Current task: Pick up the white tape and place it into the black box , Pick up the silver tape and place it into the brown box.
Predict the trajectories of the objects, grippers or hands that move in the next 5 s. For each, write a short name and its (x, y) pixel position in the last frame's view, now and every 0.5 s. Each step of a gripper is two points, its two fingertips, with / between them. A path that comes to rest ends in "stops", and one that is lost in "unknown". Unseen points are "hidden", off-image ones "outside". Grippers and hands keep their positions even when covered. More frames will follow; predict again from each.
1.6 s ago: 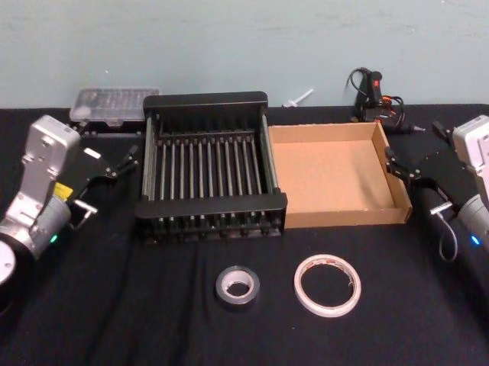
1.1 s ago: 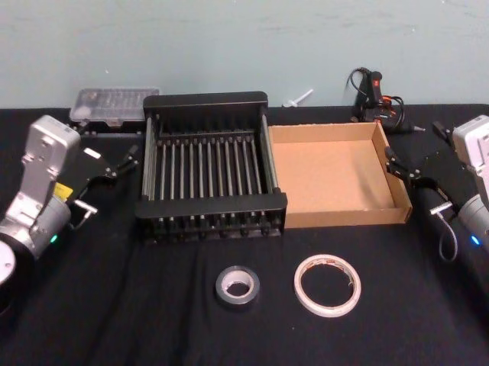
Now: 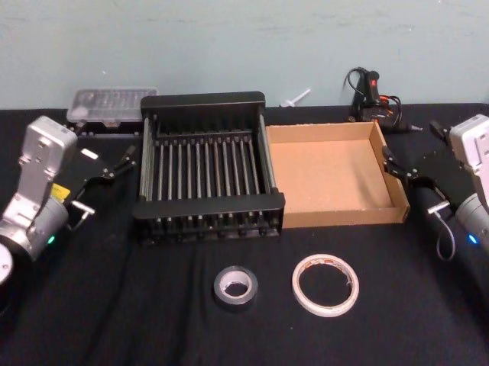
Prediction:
robot's right gripper: (388, 147)/(433, 125) (388, 147)/(433, 125) (388, 145)/(433, 124) (379, 161)/(425, 140) (366, 196)/(409, 174) (352, 237)/(391, 214) (334, 265)/(371, 241) (332, 274)/(368, 250) (330, 275)/(367, 252) stops

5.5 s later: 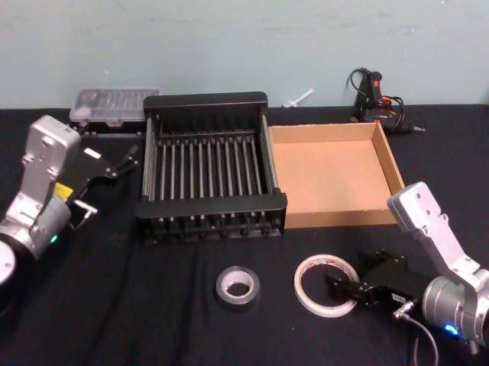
white tape roll: (325, 285) (325, 285) (331, 289) (330, 281) (342, 250) (350, 203) (327, 158) (282, 134) (243, 136) (224, 144) (229, 158)
robot's right gripper: (331, 276)/(362, 255) (340, 270)/(354, 261) (347, 267)/(351, 265) (347, 261)/(351, 258) (361, 231)/(366, 228) (374, 182)/(379, 180) (348, 138)/(353, 136) (305, 111)/(309, 108) (258, 113)/(262, 110) (243, 123)/(247, 120) (239, 124)/(250, 116)

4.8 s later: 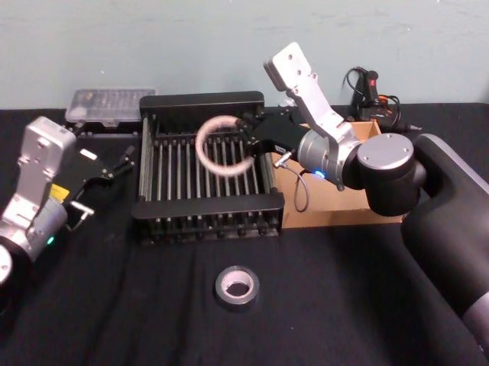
white tape roll: (225, 146) (234, 175) stops
robot's right gripper: (243, 123)/(248, 119) (234, 127)/(254, 112) (228, 133)/(262, 108) (229, 132)/(263, 106) (260, 132)/(296, 106) (297, 165)/(334, 138) (295, 219)/(330, 191) (264, 255)/(296, 224) (242, 273)/(270, 237) (240, 278)/(266, 240) (234, 275)/(259, 238)

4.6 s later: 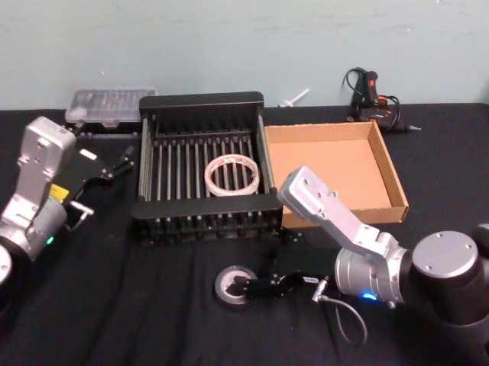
silver tape roll: (237, 288) (237, 288) (237, 288) (237, 288) (238, 286) (241, 280) (248, 274) (282, 254) (315, 234) (339, 179) (338, 141)
robot's right gripper: (239, 277)/(265, 239) (233, 276)/(258, 239) (232, 279)/(257, 242) (232, 278)/(257, 242) (237, 271)/(252, 248) (244, 262)/(249, 256) (245, 259)/(249, 253) (274, 258)/(278, 251) (316, 226)/(321, 220) (350, 159)/(356, 155) (349, 121)/(356, 118)

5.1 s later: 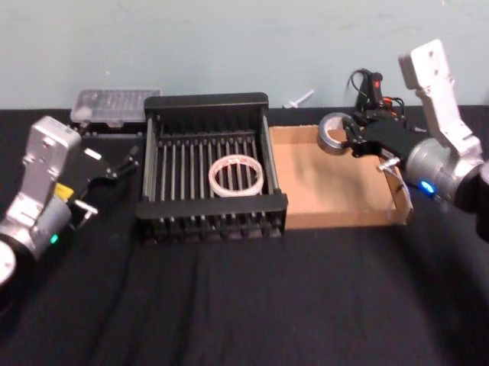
silver tape roll: (337, 134) (329, 145) (323, 156) (322, 167) stops
robot's right gripper: (345, 119)/(352, 116) (332, 135)/(338, 133) (331, 141)/(337, 138) (323, 142)/(342, 134) (314, 145)/(351, 131) (315, 139)/(354, 125) (336, 125)/(379, 109) (347, 134)/(392, 116) (348, 141)/(393, 123) stops

